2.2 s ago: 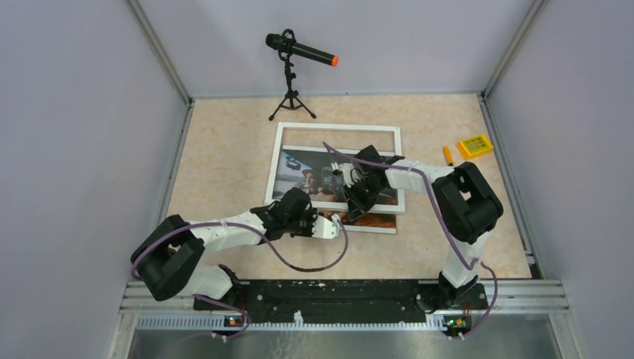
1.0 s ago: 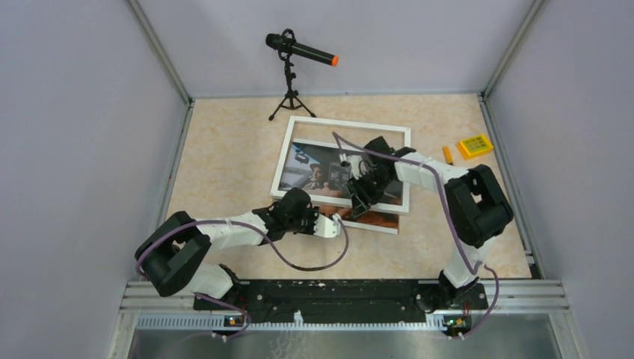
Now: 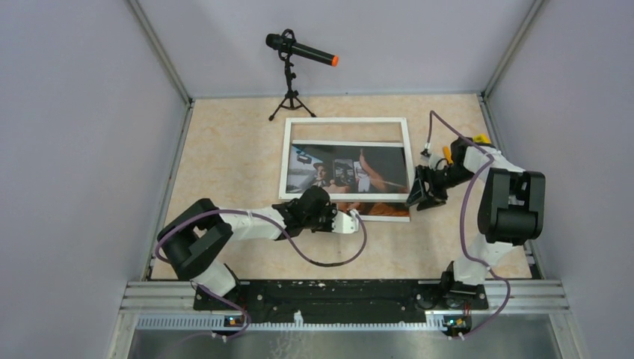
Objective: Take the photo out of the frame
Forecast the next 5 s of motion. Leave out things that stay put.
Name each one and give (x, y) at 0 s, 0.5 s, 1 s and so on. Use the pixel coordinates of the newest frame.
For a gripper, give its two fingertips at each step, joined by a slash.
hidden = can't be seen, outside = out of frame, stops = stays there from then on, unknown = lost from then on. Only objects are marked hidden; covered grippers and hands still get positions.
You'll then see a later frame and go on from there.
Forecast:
robot's left gripper: (333, 218)/(333, 218) (379, 220)/(379, 231) (394, 218)/(394, 222) (397, 216)/(397, 216) (397, 215)/(397, 215) (395, 210)/(396, 217) (391, 207)/(392, 216) (389, 213)/(389, 213) (389, 214)/(389, 214) (389, 210)/(389, 214) (389, 202)/(391, 215)
robot's right gripper: (407, 205)/(417, 209) (409, 207)/(417, 211) (407, 208)/(413, 212) (406, 209)/(412, 213) (406, 209)/(408, 210) (406, 208)/(406, 208) (406, 204)/(407, 204) (405, 202)/(409, 207) (404, 206)/(408, 210) (399, 209)/(399, 209) (400, 205)/(400, 205)

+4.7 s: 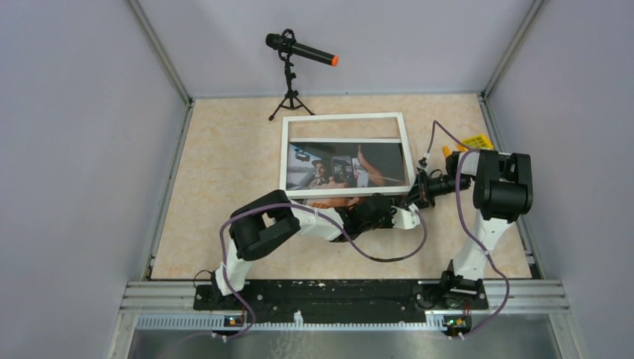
printed photo: (346, 178) (346, 178) (345, 180) (343, 189) (339, 204) (335, 204) (316, 131) (320, 122) (325, 173) (331, 189) (332, 189)
white picture frame: (346, 154) (347, 153) (348, 154) (348, 163) (347, 171) (346, 173) (346, 174) (336, 186) stops
brown backing board: hidden (347, 176) (347, 177) (344, 185) (341, 192) (341, 192) (341, 192) (336, 198) stops
robot's left gripper: (388, 204)/(390, 214) (389, 202)/(391, 214) (373, 204)/(374, 210) (357, 212)/(357, 212) (346, 234)/(346, 234) (349, 191)/(349, 191) (328, 99)/(328, 99) (337, 131)/(337, 131) (350, 201)/(350, 201) (352, 211)/(351, 220) (333, 156)/(342, 184)
robot's right gripper: (399, 207)/(399, 207) (400, 204)/(400, 204) (402, 204)/(402, 204) (402, 199)/(405, 206) (411, 184)/(417, 188) (419, 170)/(430, 175) (404, 172)/(415, 175) (396, 177)/(400, 177) (404, 180)/(415, 184) (405, 184)/(418, 188) (404, 159)/(418, 161)

